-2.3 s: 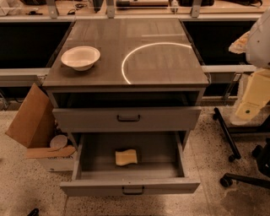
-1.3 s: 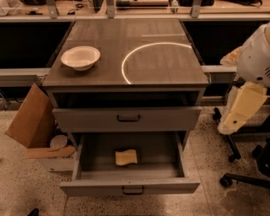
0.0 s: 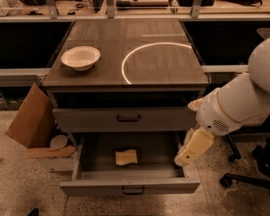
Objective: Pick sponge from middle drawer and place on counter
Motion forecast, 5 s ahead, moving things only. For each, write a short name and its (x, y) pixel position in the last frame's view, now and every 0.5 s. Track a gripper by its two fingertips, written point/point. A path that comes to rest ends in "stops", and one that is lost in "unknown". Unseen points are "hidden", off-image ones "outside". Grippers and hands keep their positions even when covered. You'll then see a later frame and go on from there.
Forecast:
robot gripper: (178, 163)/(189, 106) (155, 178)/(171, 129) (135, 190)/(152, 147) (133, 189)/(151, 148) (130, 186)/(148, 149) (126, 180)/(146, 147) (126, 175)/(146, 144) (125, 172)/(144, 141) (124, 169)/(143, 139) (123, 169)/(141, 140) (122, 169)/(139, 141)

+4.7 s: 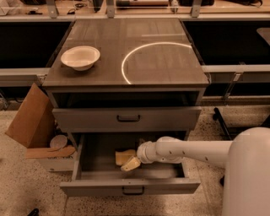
yellow sponge: (126, 157) (126, 157) (126, 157) (126, 158) (127, 160) (127, 161) (129, 164) (141, 163) (142, 158) (149, 142) (155, 127)
robot gripper: (123, 169)/(140, 140) (122, 169)/(139, 141) (121, 169)/(137, 143) (121, 168)/(135, 145) (123, 169)/(134, 148) (125, 169)/(133, 152) (127, 170)/(134, 154) (139, 170)/(146, 153) (140, 165)/(147, 147) (148, 149)/(154, 130) (154, 135)/(161, 114)

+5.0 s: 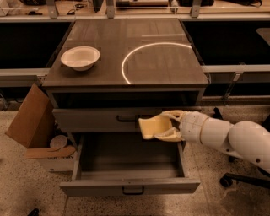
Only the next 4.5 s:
yellow sponge: (155, 127) (157, 123) (163, 114) (168, 92) (167, 73) (162, 61) (158, 57) (157, 57) (158, 61) (159, 65)
robot gripper: (154, 135)/(161, 114) (156, 131)/(163, 109) (161, 123)/(170, 100) (166, 101)/(176, 80) (164, 82)/(174, 62) (158, 69)/(169, 52) (154, 64)/(165, 49) (152, 64)/(168, 46) (152, 69)/(179, 41) (151, 73)/(186, 37)

